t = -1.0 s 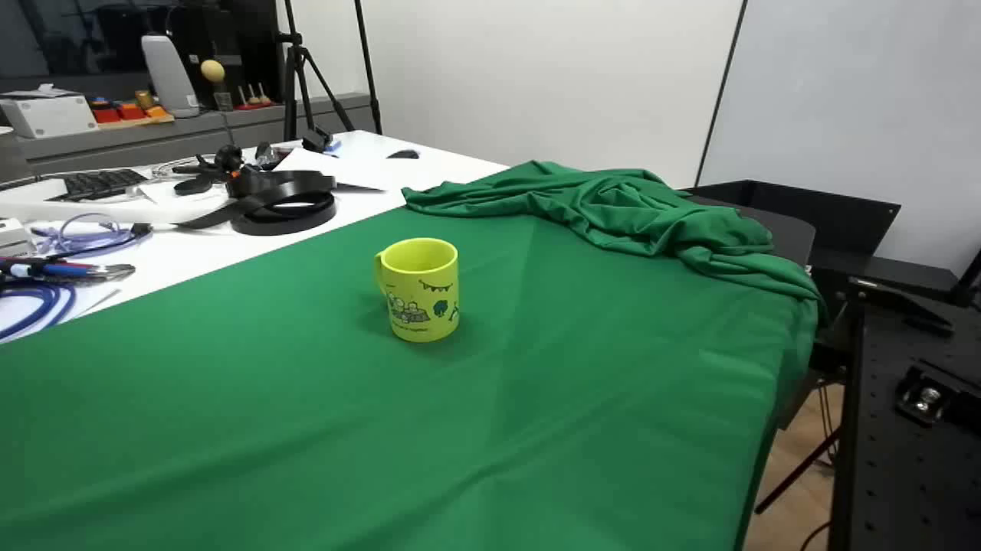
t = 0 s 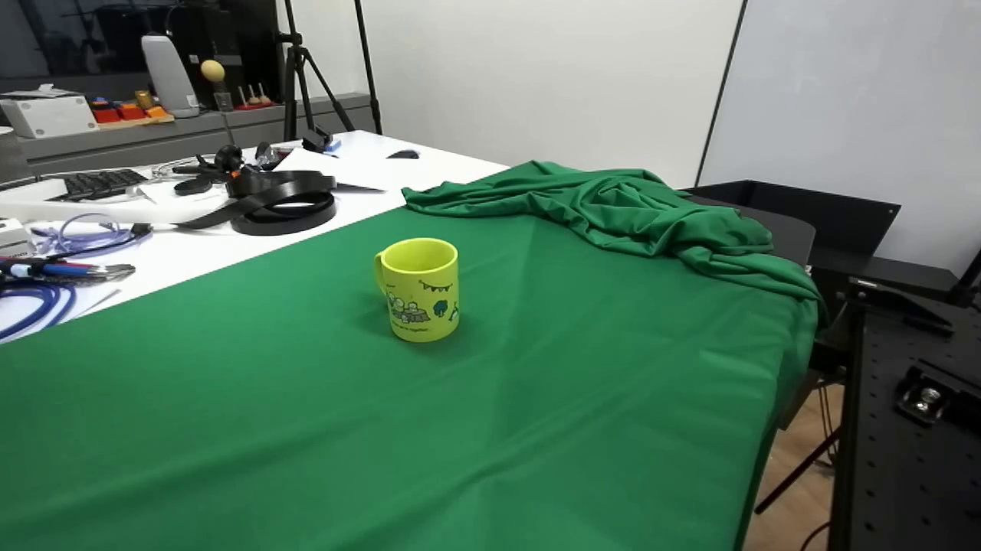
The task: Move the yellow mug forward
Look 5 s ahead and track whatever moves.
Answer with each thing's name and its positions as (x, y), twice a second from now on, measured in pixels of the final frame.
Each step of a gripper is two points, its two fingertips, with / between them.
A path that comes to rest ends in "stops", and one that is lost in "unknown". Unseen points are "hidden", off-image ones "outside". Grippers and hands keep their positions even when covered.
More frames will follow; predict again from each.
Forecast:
black robot gripper: outside outside outside (497, 104)/(556, 80) (473, 130)/(533, 106) (444, 173)/(506, 150) (432, 214)/(494, 188) (436, 244)/(491, 217) (440, 265)/(483, 240) (438, 270)/(463, 257) (433, 268)/(443, 264)

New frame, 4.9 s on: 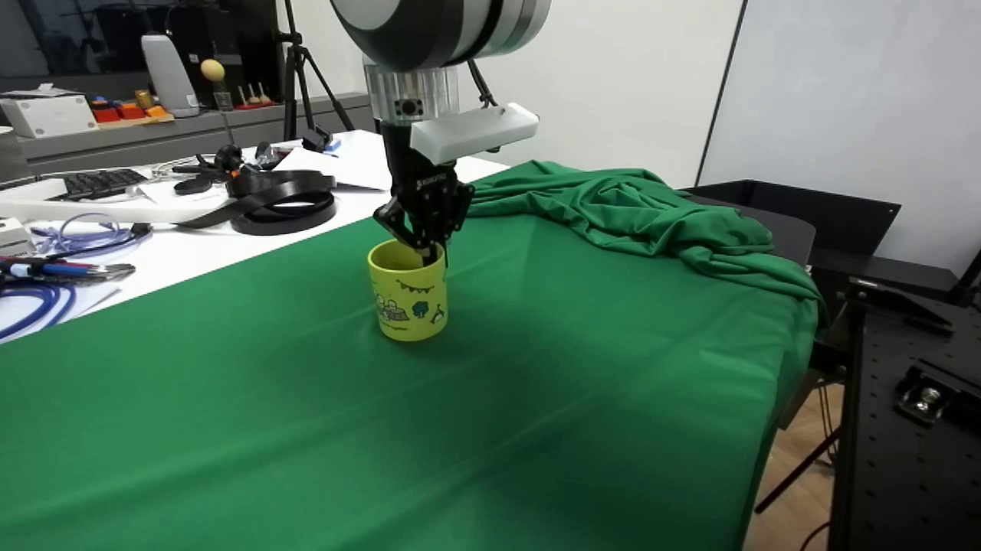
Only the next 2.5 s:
yellow mug: (409, 289) (416, 291) (475, 280) (542, 288) (549, 295) (549, 295)
black robot gripper: (431, 268)/(441, 263) (438, 269)/(447, 265) (495, 257)/(504, 253) (562, 269)/(571, 264) (553, 268)/(579, 257) (525, 239)/(581, 223)

